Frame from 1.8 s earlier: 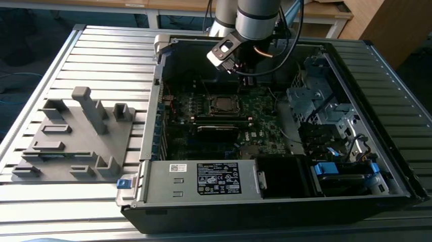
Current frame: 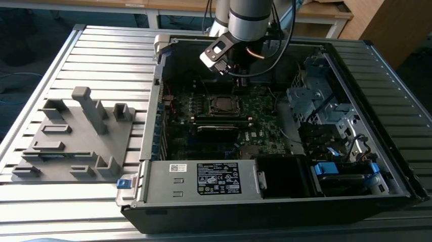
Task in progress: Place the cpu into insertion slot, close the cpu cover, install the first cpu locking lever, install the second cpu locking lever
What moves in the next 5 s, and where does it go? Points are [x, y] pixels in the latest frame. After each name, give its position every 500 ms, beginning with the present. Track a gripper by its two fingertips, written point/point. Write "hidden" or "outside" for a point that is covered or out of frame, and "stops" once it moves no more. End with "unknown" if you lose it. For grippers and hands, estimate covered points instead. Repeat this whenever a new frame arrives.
gripper: [238, 96]/[238, 96] [237, 96]/[237, 96] [237, 97]/[237, 96] [236, 97]/[236, 96] [235, 97]/[235, 97] [233, 97]/[233, 97] [230, 97]/[230, 97] stops

